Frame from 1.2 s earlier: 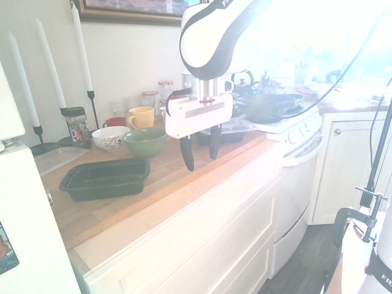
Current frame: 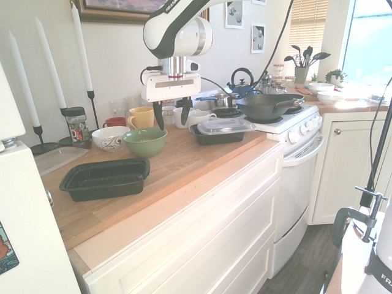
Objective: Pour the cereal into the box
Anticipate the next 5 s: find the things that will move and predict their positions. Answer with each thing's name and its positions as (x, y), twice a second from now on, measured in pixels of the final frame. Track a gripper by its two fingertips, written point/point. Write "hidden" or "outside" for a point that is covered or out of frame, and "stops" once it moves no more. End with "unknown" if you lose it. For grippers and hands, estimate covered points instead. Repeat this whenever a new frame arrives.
green bowl: (145, 142) (145, 142) (145, 142) (145, 142) (145, 142) (143, 140) (137, 129) (134, 119) (135, 126) (127, 131) (119, 129)
cereal pieces: (145, 146) (145, 146) (145, 146) (145, 146) (145, 145) (144, 144) (139, 134) (135, 126) (136, 137) (128, 148) (119, 162)
robot gripper: (162, 129)/(183, 125) (153, 133)/(174, 129) (153, 140)/(173, 138) (155, 142)/(173, 141) (156, 140)/(168, 139) (156, 136)/(164, 135) (152, 124)/(158, 122) (148, 112)/(154, 109) (148, 114)/(152, 109) (137, 114)/(140, 110) (125, 110)/(129, 106)

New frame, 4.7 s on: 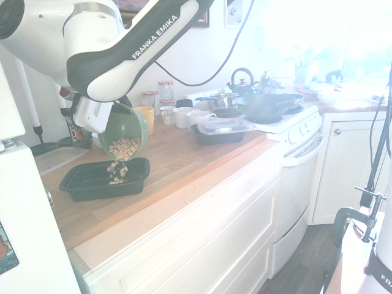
green bowl: (122, 132) (116, 127) (115, 121) (113, 113) (114, 114) (107, 105) (123, 108) (130, 117) (141, 130) (146, 140) (146, 142)
cereal pieces: (123, 153) (116, 168) (115, 179) stops
robot gripper: (130, 113)/(134, 110) (122, 107)/(126, 104) (122, 100)/(126, 97) (124, 95)/(128, 92) (127, 96)/(130, 93) (116, 86)/(120, 83) (137, 99)/(142, 95) (145, 111)/(151, 112) (156, 124)/(162, 129) (160, 135)/(166, 140) (160, 137)/(166, 144)

